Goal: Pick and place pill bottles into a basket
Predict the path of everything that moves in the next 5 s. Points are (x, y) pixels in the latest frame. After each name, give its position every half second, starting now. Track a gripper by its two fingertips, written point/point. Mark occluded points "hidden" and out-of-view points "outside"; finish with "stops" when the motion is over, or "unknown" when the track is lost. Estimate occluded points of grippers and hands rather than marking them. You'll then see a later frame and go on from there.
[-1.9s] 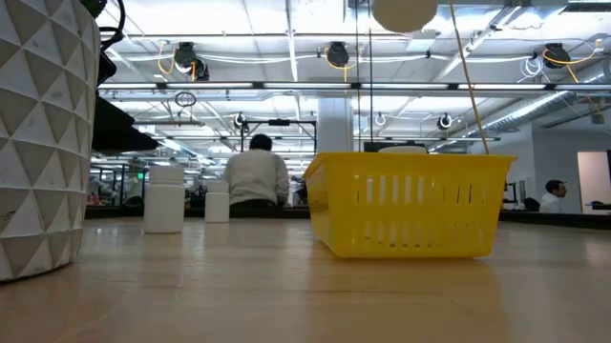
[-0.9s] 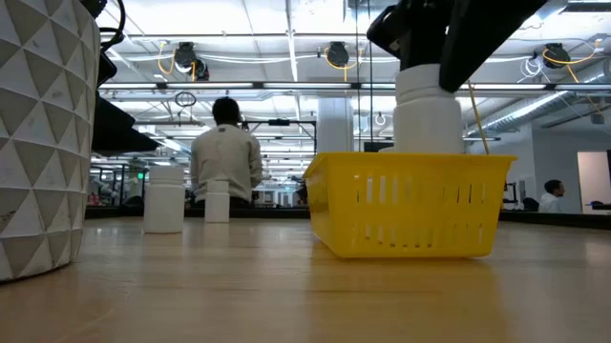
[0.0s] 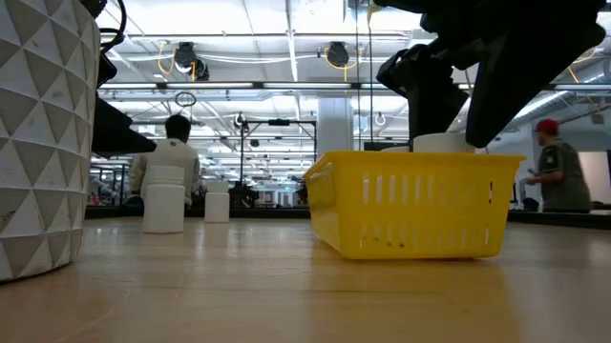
robot's left gripper: (158, 145)/(134, 121) (157, 147)/(132, 124) (156, 150)/(131, 127) (157, 149)/(134, 128) (157, 149)/(135, 127) (157, 149)/(135, 127) (158, 149)/(138, 128) (157, 151)/(136, 129) (161, 123)/(142, 105) (162, 139)/(139, 126) (173, 155)/(150, 145)
robot's right gripper: (471, 157)/(419, 168) (458, 92)/(431, 100) (503, 79)/(474, 96) outside/(561, 33) outside/(572, 47) outside/(582, 54) outside/(569, 72) outside/(573, 74) stops

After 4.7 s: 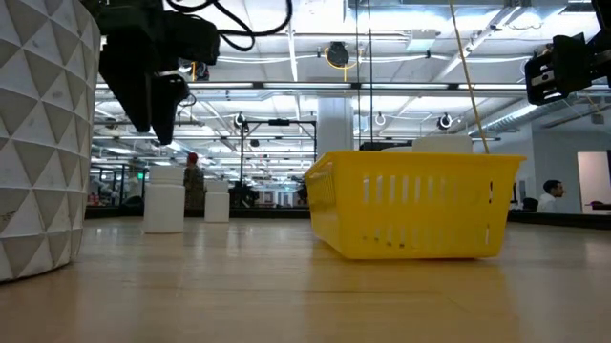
white pill bottle: (164, 200) (164, 200) (164, 200) (164, 200) (164, 200) (166, 198) (175, 178) (205, 103) (238, 78) (318, 106) (333, 109)
robot's left gripper: (170, 144)/(148, 132) (179, 163)/(157, 155) (189, 177)/(167, 172) (186, 177)/(167, 174) (180, 186)/(161, 184) (178, 186)/(164, 185) (182, 176)/(175, 174) (216, 84)/(213, 73) (246, 65)/(243, 50) (319, 94)/(317, 79) (330, 95)/(331, 80)

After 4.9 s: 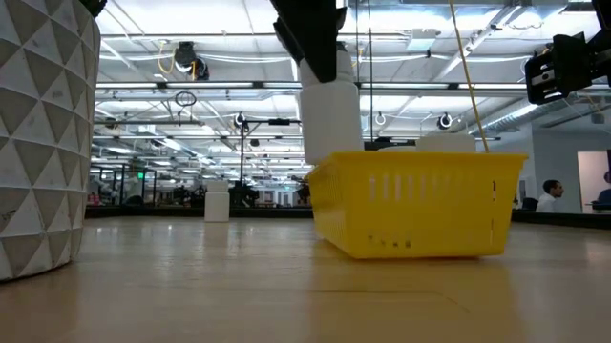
white pill bottle: (447, 193) (447, 193) (447, 193) (447, 193) (449, 193) (459, 193) stops
white pill bottle: (330, 109) (343, 109) (354, 109) (370, 124) (377, 173) (386, 188) (392, 192) stops
robot's left gripper: (330, 96)/(331, 82) (340, 98)/(345, 83) (349, 93)/(356, 76) (365, 109)/(372, 92) (368, 160)/(375, 151) (379, 166)/(390, 154) (362, 134)/(369, 118) (306, 88)/(307, 83) (289, 93)/(292, 88) (296, 118)/(302, 109) (311, 161)/(317, 152)

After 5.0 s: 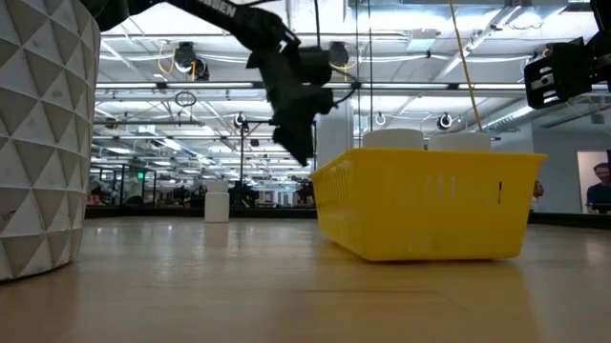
robot's left gripper: (307, 165)/(313, 157) (241, 137)/(245, 132) (216, 155)/(216, 154) (218, 168)/(219, 165) (222, 168)/(223, 165) (216, 189)/(217, 186) (220, 189)/(222, 186) (213, 200)/(214, 198) (216, 200)/(218, 198) (215, 195)/(217, 193) (217, 194)/(218, 193)

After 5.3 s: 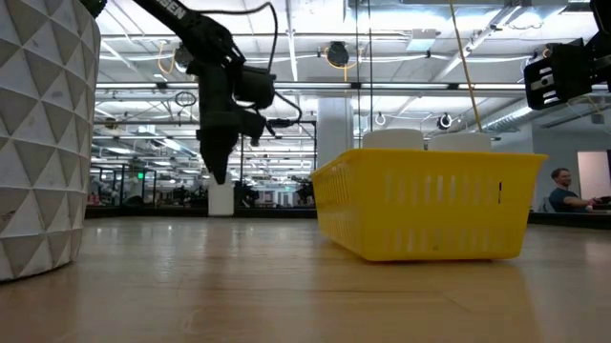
white pill bottle: (221, 194) (236, 129) (253, 52) (272, 42) (287, 90) (317, 76) (335, 93) (345, 106) (346, 108) (346, 136) (346, 171)
robot's left gripper: (219, 187)/(221, 185) (234, 126)/(236, 120) (257, 44)/(257, 24) (267, 32)/(267, 6) (285, 90)/(288, 73) (323, 65)/(327, 47) (324, 98)/(327, 83) (342, 97)/(345, 81) (342, 101)/(346, 86) (339, 129)/(342, 118) (338, 156)/(342, 148)

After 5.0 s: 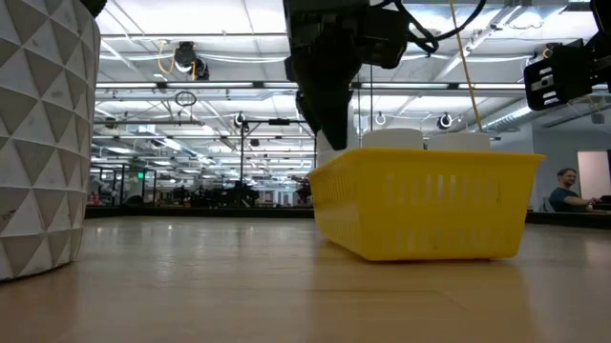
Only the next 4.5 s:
white pill bottle: (346, 171) (355, 168) (352, 193) (360, 197) stops
robot's left gripper: (338, 156)/(342, 148) (348, 157)/(353, 148) (345, 175)/(348, 168) (346, 174)/(351, 162) (329, 152)/(332, 136) (265, 10)/outside (148, 64)/(125, 46) (107, 131)/(78, 115) (57, 190)/(4, 184) (56, 116)/outside

